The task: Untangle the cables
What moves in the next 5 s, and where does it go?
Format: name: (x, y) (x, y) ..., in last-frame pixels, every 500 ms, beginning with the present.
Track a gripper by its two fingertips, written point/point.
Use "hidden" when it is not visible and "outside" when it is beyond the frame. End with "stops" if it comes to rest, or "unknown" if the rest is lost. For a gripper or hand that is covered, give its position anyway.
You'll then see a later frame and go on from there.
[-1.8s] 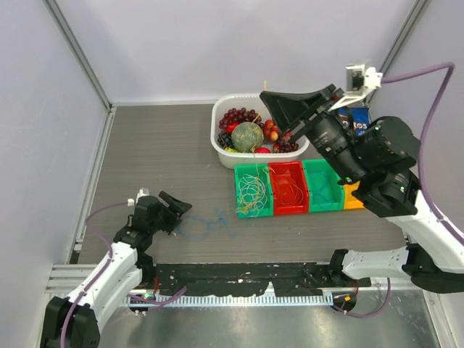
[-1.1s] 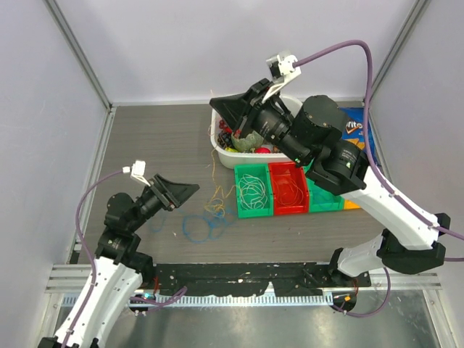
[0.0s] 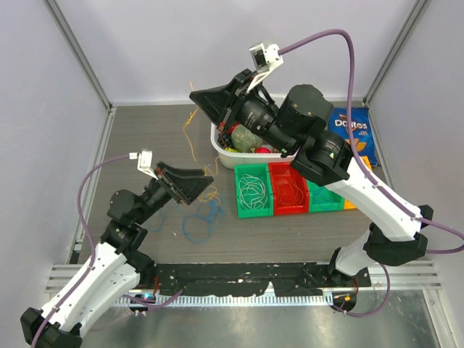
yellow cable: (199, 156) (204, 168) (209, 181) (158, 169) (163, 172) (144, 157) (88, 149) (152, 155) (164, 175) (170, 177) (169, 185)
yellow cable: (210, 186) (213, 191) (216, 196) (182, 192) (181, 189) (167, 173) (95, 189) (173, 166) (177, 191) (191, 189) (176, 207)
blue cable: (185, 223) (185, 223) (184, 223) (176, 223) stops
blue cable: (212, 213) (212, 214) (212, 215) (192, 218) (189, 216) (189, 204) (196, 198) (198, 200) stops
robot's left gripper: (205, 171)/(212, 177) (199, 167)/(211, 168) (207, 163)/(207, 163) (168, 148)/(168, 148) (161, 145)/(161, 145) (136, 120)/(137, 120) (82, 76)/(82, 76) (146, 123)/(146, 123) (167, 147)/(167, 147) (169, 149)/(169, 149) (171, 150)/(172, 150)
robot's right gripper: (191, 94)/(191, 94) (184, 103)/(184, 103) (183, 112)/(187, 109) (215, 202)/(231, 189) (186, 216)/(196, 204) (198, 202)/(198, 202) (210, 206)/(210, 206) (198, 194)/(210, 186) (197, 186)/(204, 181) (188, 182)/(195, 178) (182, 181)/(188, 179)

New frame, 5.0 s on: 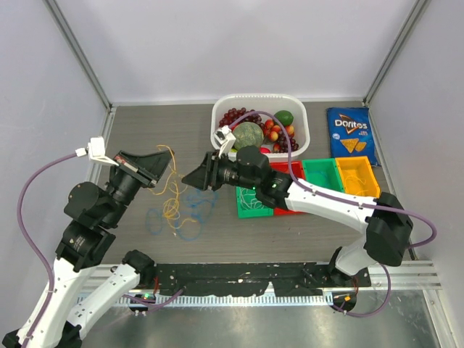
yellow cable: (169, 185) (174, 185) (99, 187) (94, 204) (19, 243) (99, 217) (148, 193) (156, 187) (159, 195) (175, 192) (171, 197)
yellow cable: (175, 209) (188, 192) (237, 169) (250, 179) (313, 164) (316, 155) (331, 143) (350, 173) (355, 184) stops
robot's left gripper: (171, 150)/(172, 150) (170, 151)/(170, 151) (39, 170)/(39, 170) (10, 189)/(11, 189) outside (90, 166)/(90, 166) (136, 157)/(136, 157) (145, 156)/(146, 156) (160, 154)/(161, 154) (172, 153)/(172, 153) (175, 156)/(176, 156)
robot's right gripper: (183, 181)/(188, 178) (186, 180)/(186, 180) (289, 159)/(289, 159) (315, 160)/(315, 160) (329, 160)/(329, 160) (325, 132)/(325, 132) (350, 124)/(350, 124) (387, 151)/(387, 151) (370, 162)/(376, 175) (328, 139)/(341, 155) (199, 198)/(208, 185)

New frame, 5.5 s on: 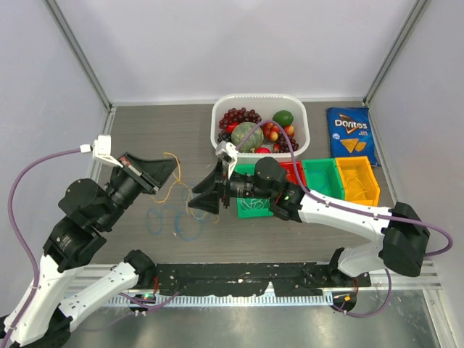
yellow cable: (183, 192) (176, 190) (194, 202) (207, 191) (206, 200) (196, 223) (196, 220) (186, 211) (171, 208) (167, 212) (163, 220)
robot's left gripper: (178, 159)/(178, 159) (177, 157)/(177, 157) (191, 189)/(191, 188) (165, 202)/(178, 195) (163, 190)/(180, 193) (194, 183)/(208, 200) (205, 191)/(205, 192) (181, 180)/(181, 180) (167, 175)/(167, 175) (161, 175)/(161, 175) (161, 177)/(161, 176)
robot's right gripper: (189, 203)/(192, 190) (188, 200)/(188, 200) (198, 194)/(198, 194) (212, 182)/(212, 182) (211, 182)/(211, 182) (196, 193)/(196, 193) (193, 186)/(193, 186) (215, 192)/(231, 178) (177, 209)/(190, 193) (160, 205)/(174, 191) (163, 198)/(164, 198)

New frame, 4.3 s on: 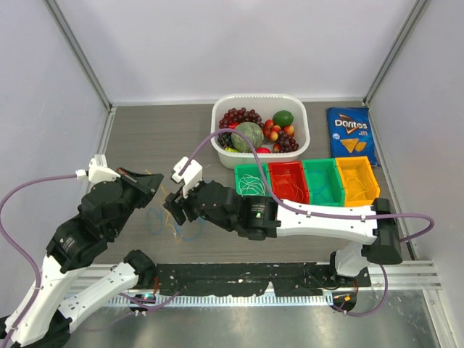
yellow cable: (168, 210) (164, 217) (185, 213) (305, 168) (343, 176) (355, 183) (358, 184) stops
robot's left gripper: (161, 175)/(161, 175) (160, 175)/(160, 175) (151, 185)/(164, 167) (147, 184)/(162, 174) (164, 188)/(178, 188) (136, 194)/(150, 196) (136, 195)/(151, 197) (142, 194)/(158, 195) (164, 198)/(182, 194) (175, 218)/(193, 205) (164, 223)/(179, 206)
robot's right gripper: (166, 204)/(180, 188) (162, 198)/(163, 197) (180, 189)/(180, 189) (321, 146)/(322, 146) (381, 160)/(382, 160) (368, 169)/(368, 169) (355, 179)/(355, 179) (359, 163)/(372, 169) (334, 149)/(351, 153) (224, 176)/(240, 169) (216, 216)/(228, 207)

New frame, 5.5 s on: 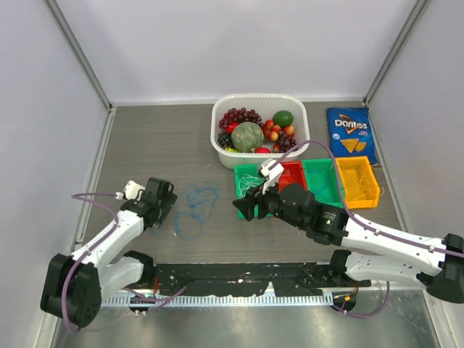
blue cable: (175, 222) (170, 207) (165, 192) (157, 187) (147, 189) (135, 186) (164, 193) (201, 211) (188, 216) (198, 218) (202, 211)
robot's left gripper: (161, 216)/(172, 198) (171, 201)/(171, 201) (147, 164)/(147, 164) (139, 158)/(139, 158) (127, 151)/(127, 151) (107, 141)/(107, 141) (165, 156)/(165, 155) (197, 180)/(197, 180) (197, 185)/(197, 185) (196, 181)/(196, 181) (195, 179)/(195, 179)
robot's right gripper: (234, 202)/(247, 191) (238, 205)/(252, 194) (235, 210)/(248, 199) (210, 211)/(223, 196) (180, 210)/(191, 200) (191, 206)/(203, 195) (226, 199)/(244, 184) (225, 211)/(236, 188) (201, 200)/(207, 177) (192, 209)/(197, 187) (188, 195)/(192, 186)

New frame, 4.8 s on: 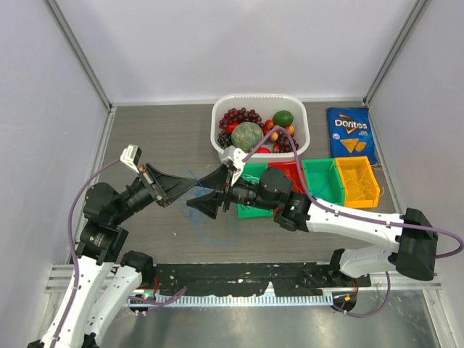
blue cable: (210, 219) (194, 203) (268, 157) (322, 181) (319, 186) (321, 188) (321, 189) stops
robot's left gripper: (195, 180)/(195, 180) (194, 181)/(194, 177) (176, 187)/(184, 182) (177, 195)/(187, 190) (175, 201)/(184, 198) (176, 203)/(185, 199) (179, 206)/(187, 200) (182, 205)/(189, 201) stops
robot's right gripper: (188, 202)/(195, 183) (191, 190)/(191, 190) (262, 159)/(262, 159) (349, 143)/(349, 144) (333, 157)/(333, 157) (325, 170)/(325, 170) (317, 178)/(332, 185) (340, 179)/(353, 188) (341, 192)/(347, 197) (340, 191)/(348, 197) (343, 197)/(343, 197)

